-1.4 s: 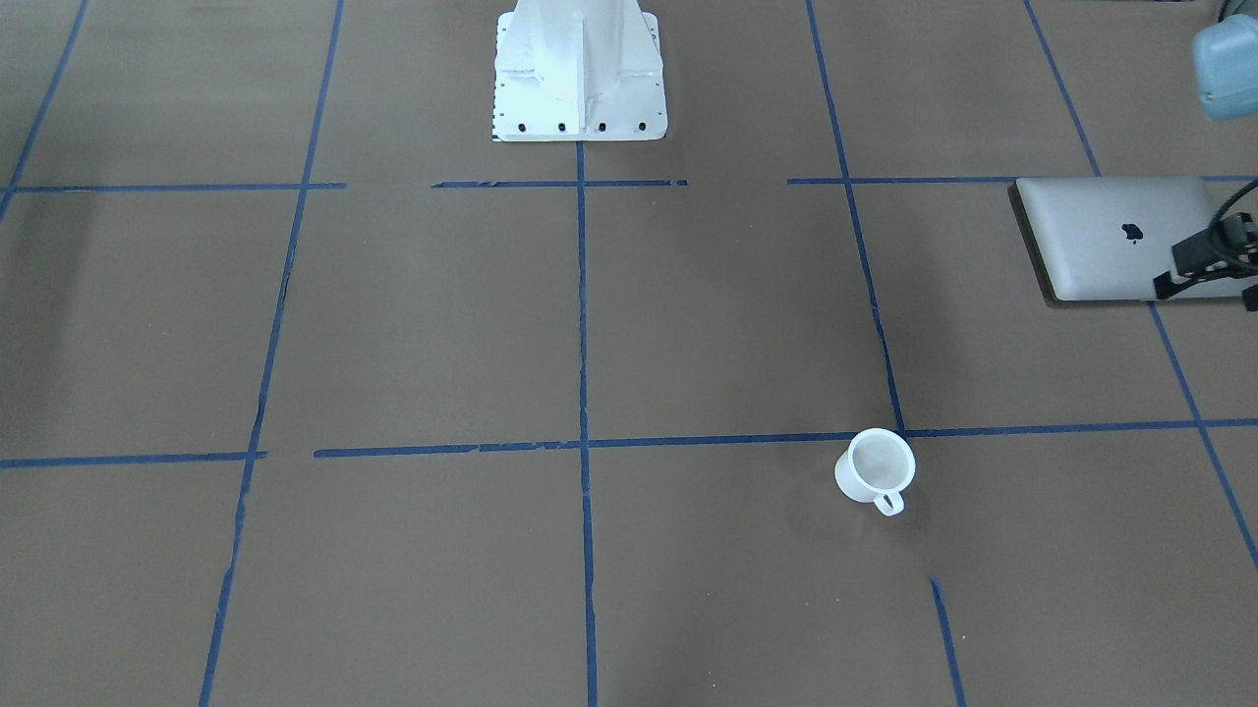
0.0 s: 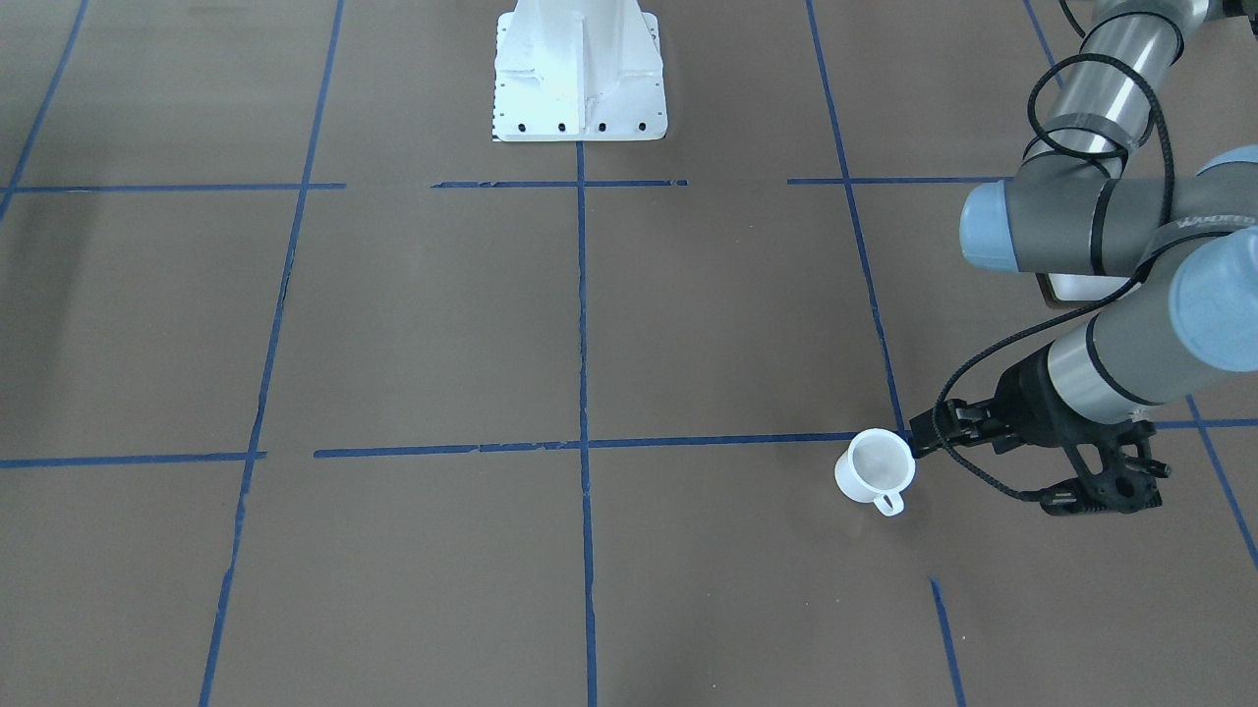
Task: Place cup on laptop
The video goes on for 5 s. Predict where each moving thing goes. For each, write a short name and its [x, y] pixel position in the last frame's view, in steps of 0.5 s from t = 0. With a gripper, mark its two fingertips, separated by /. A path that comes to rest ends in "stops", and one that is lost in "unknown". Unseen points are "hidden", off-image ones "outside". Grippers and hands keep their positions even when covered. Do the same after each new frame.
white cup: [875, 469] [875, 469] [875, 469] [875, 468] [875, 466] [875, 463] [931, 442] [987, 421] [1042, 372] [1097, 296] [1150, 222]
robot's left gripper: [990, 448]/[914, 450] [944, 489]/[870, 504] [938, 503]/[869, 520] [916, 494]/[848, 508] [912, 493]/[850, 506] [896, 505]/[871, 510] [905, 517]/[893, 519] [976, 506]/[964, 508] [1075, 401]/[1062, 403] [1136, 300]/[1124, 300] [1165, 264]/[1154, 264]

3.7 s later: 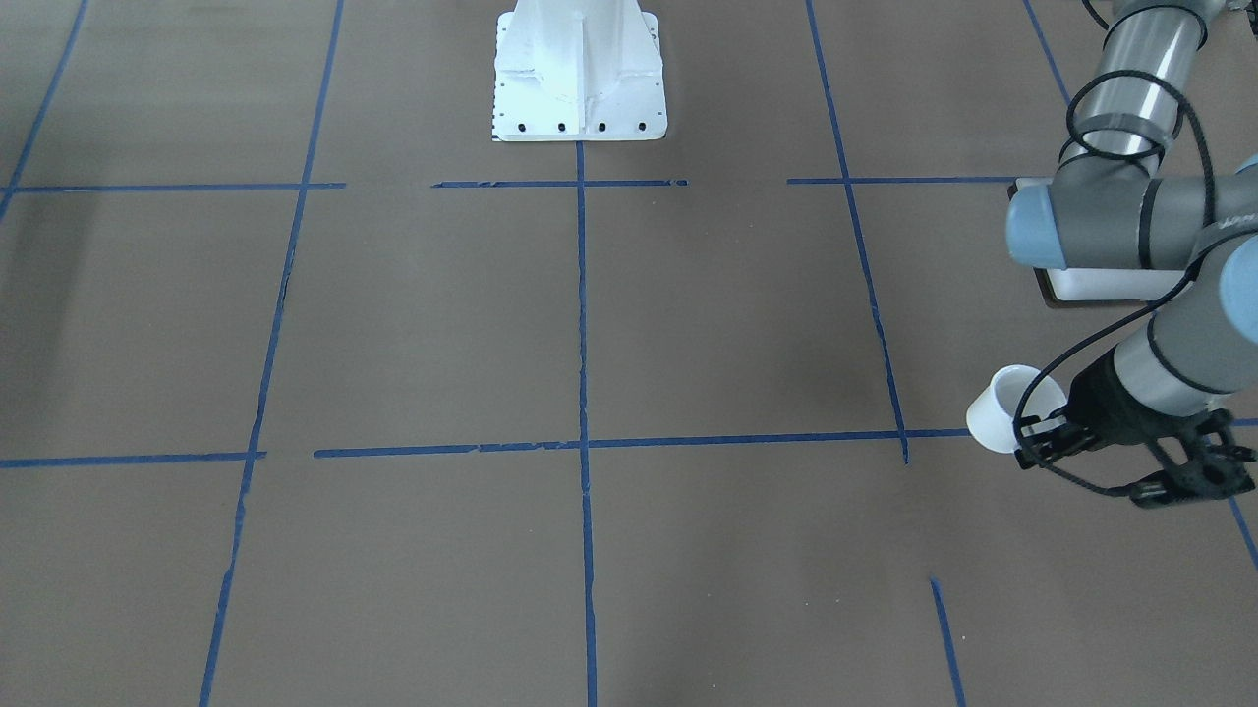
white cup: [1014, 410] [1069, 335] [1123, 259] [1152, 223] stops
robot's left gripper: [1033, 461]/[1020, 463] [1105, 343]/[1093, 345] [1155, 276]/[1143, 276] [1171, 261]/[1160, 261] [1175, 261]/[1164, 261] [1184, 260]/[1154, 260] [1211, 256]/[1151, 252] outside outside outside outside

